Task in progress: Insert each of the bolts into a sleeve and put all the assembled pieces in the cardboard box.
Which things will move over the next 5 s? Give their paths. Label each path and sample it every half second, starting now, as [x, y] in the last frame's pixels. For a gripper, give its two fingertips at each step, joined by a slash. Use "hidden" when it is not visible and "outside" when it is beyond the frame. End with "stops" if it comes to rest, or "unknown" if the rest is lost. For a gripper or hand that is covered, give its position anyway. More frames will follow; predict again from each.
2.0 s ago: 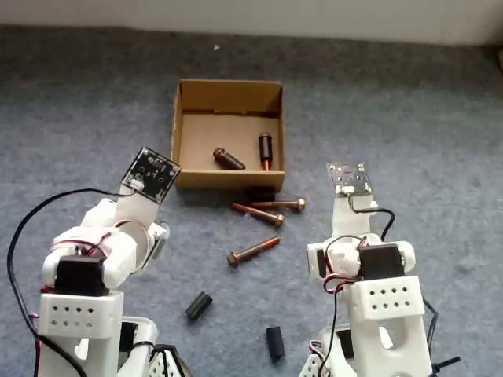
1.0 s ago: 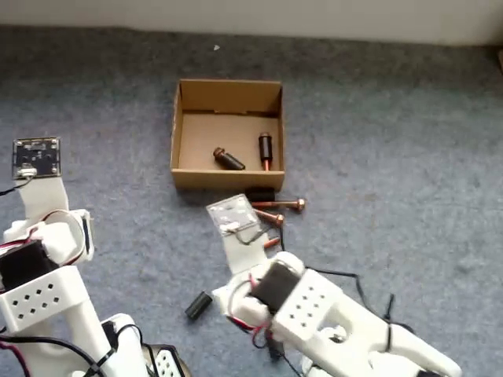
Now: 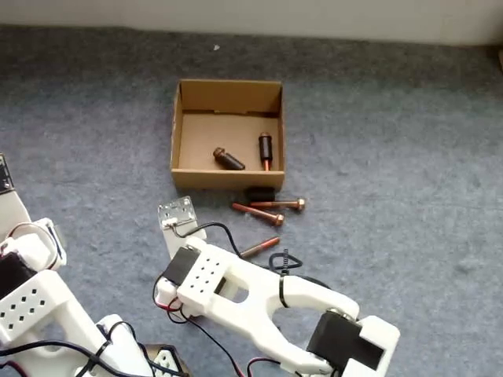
black sleeve: hidden hidden hidden hidden hidden [359, 228] [373, 234] [378, 237] [378, 237] [374, 236] [358, 229]
left gripper: [40, 250]/[49, 245] [40, 250]/[50, 245] [41, 250]/[50, 245] [69, 239]/[80, 238] [140, 212]/[155, 219] [208, 196]/[220, 210] [252, 199]/[256, 219] [261, 205]/[262, 223] [264, 209]/[264, 222] [255, 204]/[256, 211] [211, 169]/[219, 176]
right gripper: [190, 302]/[216, 306] [194, 302]/[216, 302] [198, 302]/[216, 298] [229, 287]/[245, 282] [299, 250]/[317, 249] [349, 230]/[368, 233] [364, 236]/[382, 240] [369, 238]/[387, 243] [369, 238]/[387, 243] [364, 237]/[383, 241] [349, 232]/[368, 234]

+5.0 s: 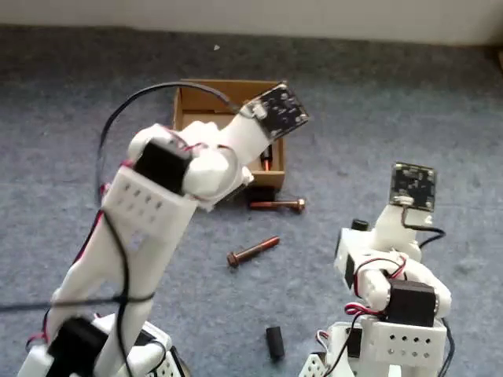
black sleeve: [358, 229] [298, 225] [245, 225] [222, 241] [210, 256] [212, 253] [215, 249] [235, 199] [228, 144] [233, 141] [250, 146]
copper bolt: hidden hidden [164, 161] [176, 190] [203, 222] [210, 234] [217, 247] [236, 195] [228, 141] [232, 140] [250, 147]
left gripper: [211, 169]/[219, 176] [176, 154]/[193, 158] [147, 148]/[174, 148] [152, 176]/[184, 178] [181, 200]/[215, 211] [185, 211]/[224, 231] [189, 222]/[233, 251] [137, 211]/[183, 230] [108, 215]/[150, 223] stops
right gripper: [349, 232]/[368, 234] [287, 230]/[308, 225] [233, 231]/[255, 220] [209, 247]/[230, 231] [199, 264]/[216, 240] [201, 258]/[220, 236] [204, 251]/[225, 231] [225, 200]/[247, 186] [217, 149]/[237, 143] [219, 145]/[245, 138] [239, 164]/[269, 155]

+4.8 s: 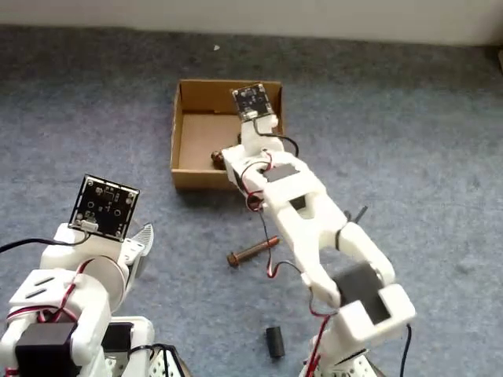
black sleeve: [244, 144] [259, 149] [260, 149] hidden hidden hidden hidden hidden [260, 149] stops
copper bolt: [244, 145] [259, 152] [260, 152] hidden hidden hidden hidden hidden [260, 152] stops
copper bolt: hidden [278, 204] hidden hidden hidden hidden hidden [278, 219] stops
right gripper: [226, 149]/[256, 141] [259, 185]/[288, 176] [253, 213]/[277, 197] [251, 206]/[277, 195] [249, 200]/[277, 192] [247, 193]/[277, 190] [251, 199]/[275, 196] [257, 202]/[280, 198] [267, 223]/[290, 219] [276, 250]/[297, 244] [291, 273]/[307, 262]

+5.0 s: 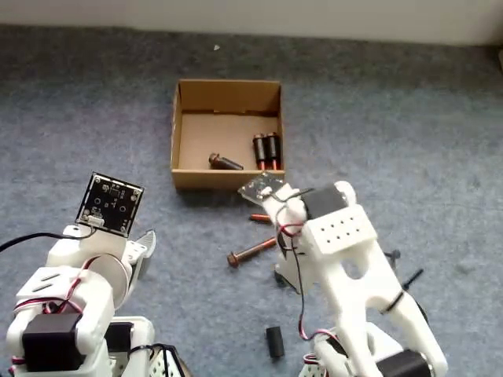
black sleeve: hidden hidden hidden hidden hidden [342, 229] [351, 231] [366, 233] [381, 236] stops
left gripper: [111, 219]/[152, 230] [111, 219]/[152, 230] [111, 219]/[153, 230] [112, 222]/[154, 234] [112, 222]/[154, 234] [128, 219]/[168, 234] [168, 213]/[201, 232] [217, 209]/[239, 230] [265, 205]/[277, 228] [282, 209]/[287, 227] [279, 206]/[282, 214]
right gripper: [291, 273]/[307, 262] [297, 287]/[306, 272] [289, 271]/[297, 255] [285, 269]/[296, 247] [300, 275]/[311, 260] [322, 251]/[338, 244] [341, 234]/[360, 232] [356, 235]/[375, 237] [370, 236]/[389, 242] stops

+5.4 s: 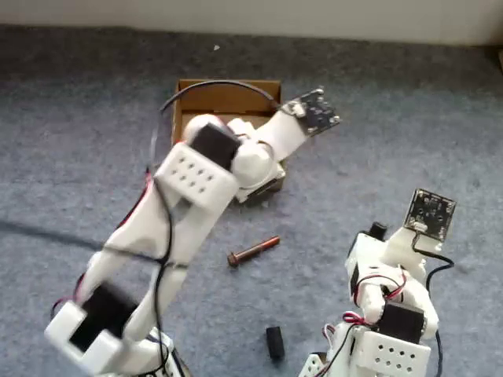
black sleeve: [376, 233] [310, 232] [255, 236] [219, 248] [210, 251] [208, 253] [208, 256] [210, 255] [215, 249] [230, 230] [237, 158]
copper bolt: hidden hidden [183, 186] [193, 191] [195, 195] [199, 202] [205, 213] [210, 221] [216, 235] [231, 229] [237, 154]
left gripper: [244, 168]/[251, 176] [199, 167]/[217, 175] [175, 169]/[201, 176] [182, 178]/[210, 181] [177, 181]/[208, 182] [178, 189]/[210, 190] [186, 201]/[217, 203] [194, 207]/[223, 212] [182, 219]/[225, 242] [129, 235]/[195, 262] [99, 219]/[163, 221]
right gripper: [366, 234]/[385, 240] [298, 235]/[319, 234] [243, 241]/[264, 234] [206, 255]/[228, 243] [197, 258]/[220, 243] [196, 262]/[218, 242] [198, 268]/[216, 242] [201, 269]/[219, 243] [203, 255]/[227, 236] [216, 232]/[244, 219] [222, 157]/[247, 153]

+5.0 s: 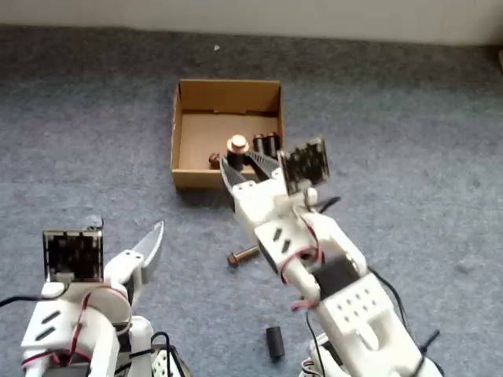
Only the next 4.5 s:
black sleeve: [237, 158] [244, 125] [233, 140] [207, 130] stops
copper bolt: [237, 154] [244, 123] [238, 134] [211, 126] stops
left gripper: [99, 219]/[163, 221] [93, 215]/[152, 214] stops
right gripper: [222, 157]/[247, 153] [233, 126]/[254, 124] [242, 138]/[272, 132] [277, 188]/[305, 182] [278, 284]/[304, 273] [274, 307]/[297, 297] [269, 329]/[289, 322] [273, 327]/[290, 321] [288, 289]/[305, 283] [304, 250]/[320, 245]

